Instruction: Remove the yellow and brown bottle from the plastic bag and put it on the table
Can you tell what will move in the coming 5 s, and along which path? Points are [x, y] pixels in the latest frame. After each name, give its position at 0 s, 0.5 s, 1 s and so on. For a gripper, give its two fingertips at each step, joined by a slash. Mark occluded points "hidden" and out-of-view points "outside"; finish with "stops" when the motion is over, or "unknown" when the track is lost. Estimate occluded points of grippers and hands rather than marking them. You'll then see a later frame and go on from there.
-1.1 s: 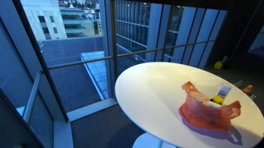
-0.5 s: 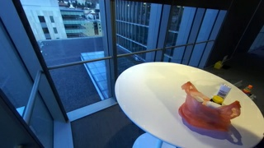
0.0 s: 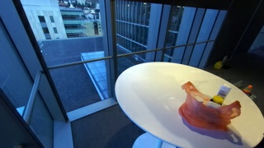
yellow and brown bottle: [214, 107] [214, 107] [214, 107] [214, 107] [214, 107] [214, 107] [214, 107] [215, 107] [215, 105] [215, 98] [219, 89]
gripper: outside outside outside/[262, 63] [255, 64]/[249, 70] [239, 75]/[233, 81] [229, 87]/[224, 95] [222, 92]/[217, 100] [220, 94]/[215, 102] [217, 96]/[215, 100] [217, 90]/[215, 94] [222, 75]/[219, 77]

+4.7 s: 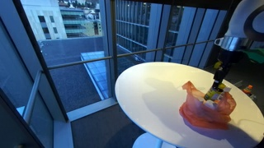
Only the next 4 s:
yellow and brown bottle: [214, 93] [223, 85] [232, 78] [240, 74] [246, 85] [249, 94] [252, 98] [248, 97] [246, 97]
gripper: [218, 84]/[215, 87] [226, 68]/[222, 70] [236, 64]/[231, 64] [247, 66]/[242, 67] [252, 78]/[247, 78] [255, 87]/[249, 88] [257, 90]/[251, 91] [257, 85]/[247, 88] [255, 76]/[245, 80]

